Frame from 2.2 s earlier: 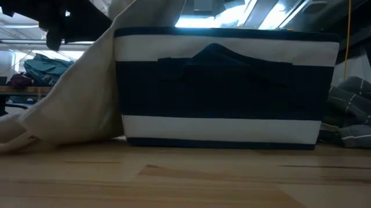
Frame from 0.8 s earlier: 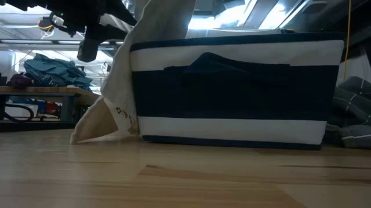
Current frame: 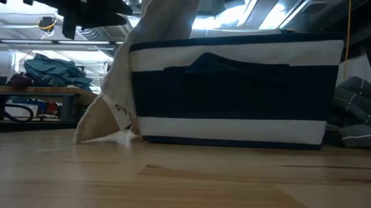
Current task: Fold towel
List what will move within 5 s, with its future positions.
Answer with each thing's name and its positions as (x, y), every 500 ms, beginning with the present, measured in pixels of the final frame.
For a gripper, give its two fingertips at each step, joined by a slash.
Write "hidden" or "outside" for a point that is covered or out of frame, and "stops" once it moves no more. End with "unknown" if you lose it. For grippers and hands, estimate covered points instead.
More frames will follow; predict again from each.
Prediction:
robot's left gripper: (126, 19)/(130, 11) outside outside outside outside (142, 1)/(146, 2) outside outside outside outside outside

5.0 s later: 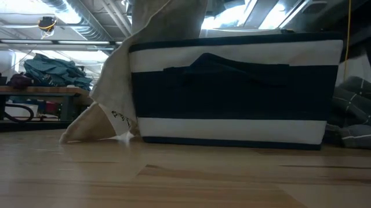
cream towel: (140, 62) (140, 62) (139, 61) (138, 59) (140, 56) (144, 50) (149, 44) (153, 40) stops
robot's left gripper: outside outside outside/(153, 0) outside/(153, 0) outside outside outside outside outside (150, 3)/(156, 6) outside

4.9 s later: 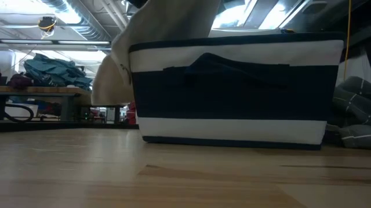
cream towel: (154, 40) (154, 44) (154, 46) (150, 47) (145, 47) (141, 46) (139, 46) (130, 50) (116, 55) stops
robot's right gripper: outside outside outside outside outside outside outside outside outside (127, 27)/(132, 18) (116, 18)/(124, 9)

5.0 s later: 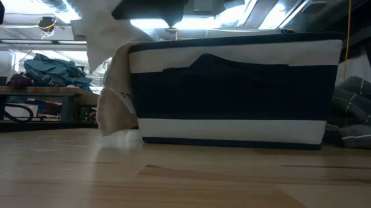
cream towel: (117, 55) (119, 55) (128, 52) (131, 54) (129, 55) (128, 56) (128, 56) stops
robot's right gripper: (116, 18)/(124, 9) (118, 27)/(123, 25) outside (170, 19)/(170, 18) (174, 31)/(176, 26) (183, 33)/(186, 21) (177, 34)/(182, 24) (153, 30)/(159, 22) (142, 10)/(149, 7) (135, 6)/(142, 5) (134, 33)/(143, 31)

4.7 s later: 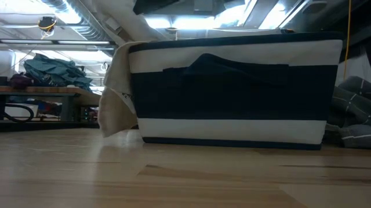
robot's right gripper: (134, 13)/(143, 12) (140, 38)/(150, 33) (137, 14)/(137, 14) outside (163, 47)/(164, 46) (162, 52)/(169, 48) (156, 39)/(165, 33) (145, 37)/(155, 34) (142, 40)/(153, 37) (140, 50)/(151, 45) (146, 49)/(153, 45)

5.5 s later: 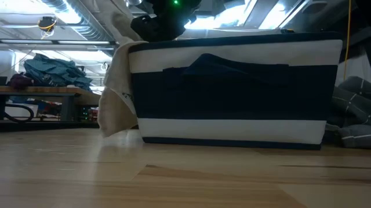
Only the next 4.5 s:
cream towel: (125, 58) (130, 53) (114, 52) (85, 56) (83, 57) (99, 55) (96, 57) (92, 58) (84, 59) (70, 62)
robot's right gripper: (151, 47)/(151, 47) (151, 6)/(151, 5) outside outside outside outside outside outside outside outside

